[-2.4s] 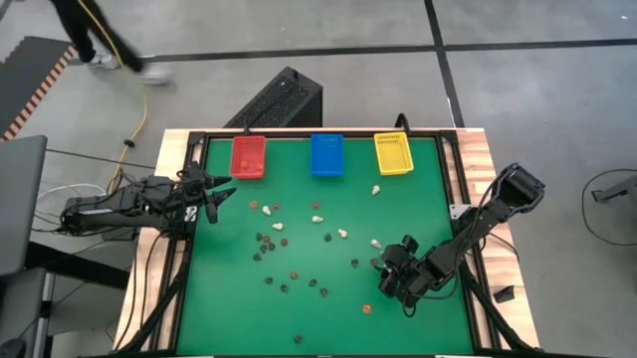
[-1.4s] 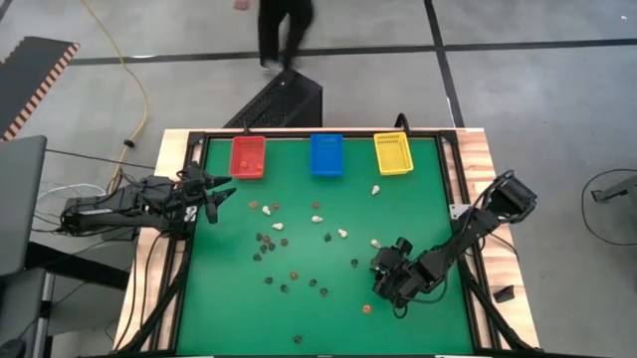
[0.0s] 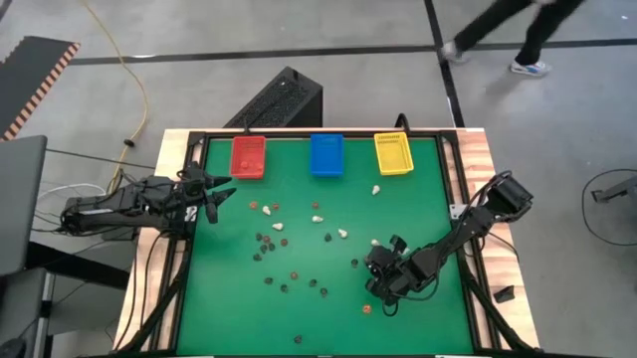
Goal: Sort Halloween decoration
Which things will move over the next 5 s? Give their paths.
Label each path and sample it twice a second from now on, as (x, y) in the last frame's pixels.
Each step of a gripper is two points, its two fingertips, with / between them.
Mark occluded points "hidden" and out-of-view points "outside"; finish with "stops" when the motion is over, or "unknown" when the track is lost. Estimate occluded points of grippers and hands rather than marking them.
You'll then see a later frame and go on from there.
small orange pumpkin: hidden hidden (354, 251) (353, 253) (351, 257) hidden hidden hidden (302, 185) (273, 167) (259, 162)
small black decoration: (354, 263) (354, 263) (354, 263) hidden hidden hidden hidden hidden (359, 275) stops
robot's right gripper: (366, 263)/(369, 258) (359, 254)/(362, 249) (356, 250)/(359, 245) (350, 253)/(359, 240) (349, 257)/(357, 243) (352, 250)/(355, 245) (348, 248)/(352, 243) (319, 222)/(321, 218) (301, 183)/(303, 180) (275, 166)/(277, 163) (251, 153)/(253, 151)

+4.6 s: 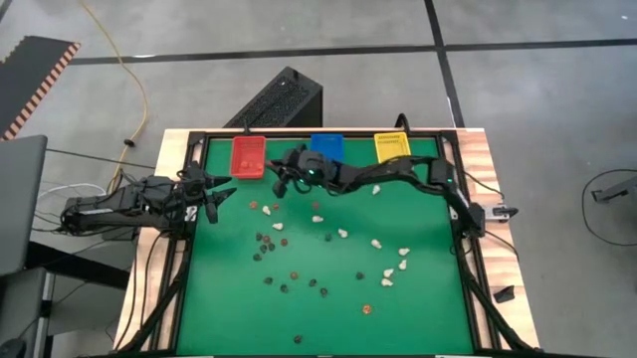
small orange pumpkin: (267, 164) (257, 161) (252, 160) (254, 162) stops
robot's right gripper: (268, 161)/(269, 158) (250, 154)/(252, 152) (249, 158)/(254, 152) (266, 150)/(269, 139) (382, 146)/(388, 136) (384, 206)/(388, 196) (362, 245)/(365, 235) (357, 266)/(358, 256) (327, 232)/(332, 219) (310, 212)/(315, 200) (310, 207)/(315, 196)

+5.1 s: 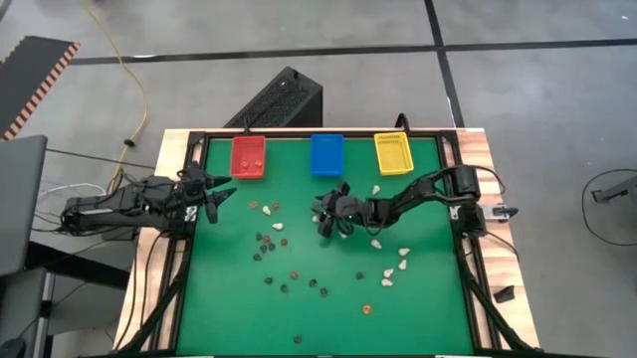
small orange pumpkin: (316, 205) (316, 205) (316, 205) (316, 205) (316, 205) (316, 205) (315, 204) hidden hidden hidden (291, 190)
robot's right gripper: (311, 208)/(316, 198) (312, 206)/(318, 196) (313, 206)/(318, 196) (313, 207)/(319, 197) (314, 208)/(319, 198) (314, 208)/(320, 198) (310, 206)/(316, 196) (312, 208)/(318, 198) (313, 209)/(317, 201) (312, 207)/(315, 202) (288, 190)/(291, 185)

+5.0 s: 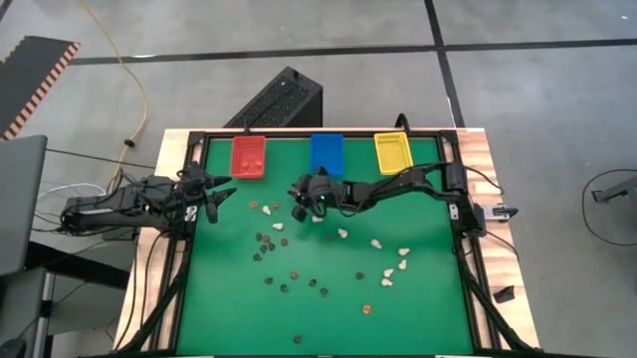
small orange pumpkin: (291, 190) (270, 167) (263, 161) (259, 160) (255, 158) hidden hidden hidden hidden hidden hidden
robot's right gripper: (288, 190)/(291, 185) (269, 161)/(273, 157) (249, 157)/(253, 152) (250, 158)/(255, 153) (252, 159)/(257, 153) (253, 160)/(259, 150) (315, 158)/(319, 147) (376, 178)/(383, 168) (344, 220)/(348, 210) (296, 223)/(299, 212) (276, 217)/(279, 207)

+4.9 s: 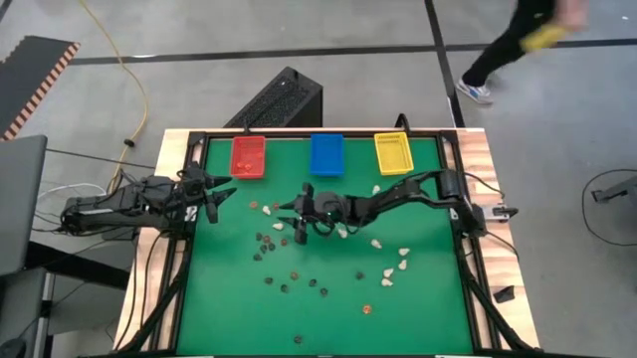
robot's right gripper: (277, 218)/(280, 208) (276, 218)/(278, 207) (276, 219)/(278, 206) (276, 216)/(278, 203) (275, 214)/(278, 202) (277, 206)/(281, 194) (272, 201)/(277, 190) (267, 206)/(272, 195) (270, 211)/(275, 200) stops

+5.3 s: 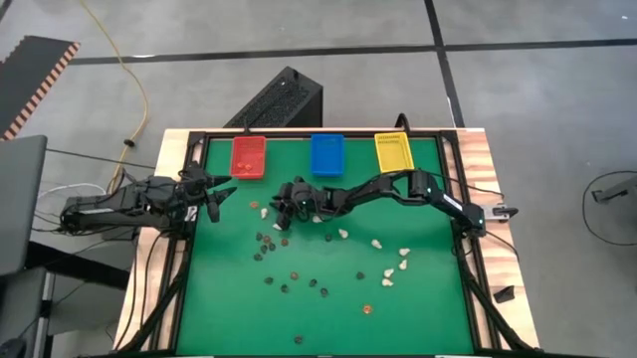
small orange pumpkin: (276, 202) (262, 185) (257, 172) (253, 159) (250, 151) (256, 166) stops
robot's right gripper: (270, 204)/(272, 199) (256, 186)/(259, 181) (251, 155)/(255, 150) (249, 150)/(252, 146) (245, 155)/(251, 149) (244, 152)/(251, 140) (310, 138)/(315, 123) (375, 202)/(380, 188) (373, 282)/(374, 268) (363, 312)/(363, 298) (357, 318)/(358, 304)

